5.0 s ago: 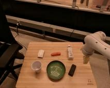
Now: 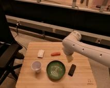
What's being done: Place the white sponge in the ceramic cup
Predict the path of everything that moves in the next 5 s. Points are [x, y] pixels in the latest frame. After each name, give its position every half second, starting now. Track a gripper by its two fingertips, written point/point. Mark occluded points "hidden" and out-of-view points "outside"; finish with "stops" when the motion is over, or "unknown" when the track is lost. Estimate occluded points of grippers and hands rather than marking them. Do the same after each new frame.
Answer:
robot's right gripper: [69, 62]/[63, 50] [65, 61]/[58, 50] [61, 60]/[54, 49] [59, 59]/[52, 49] [57, 59]/[49, 49] [54, 58]/[46, 49] [53, 58]/[44, 49] [51, 58]/[43, 50] [50, 58]/[41, 50] [49, 58]/[40, 51] [48, 58]/[39, 51]

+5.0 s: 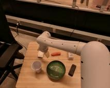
robot's right gripper: [48, 58]/[39, 51] [48, 58]/[39, 52] [47, 59]/[39, 53] [47, 59]/[38, 53] [47, 59]/[38, 54] stops

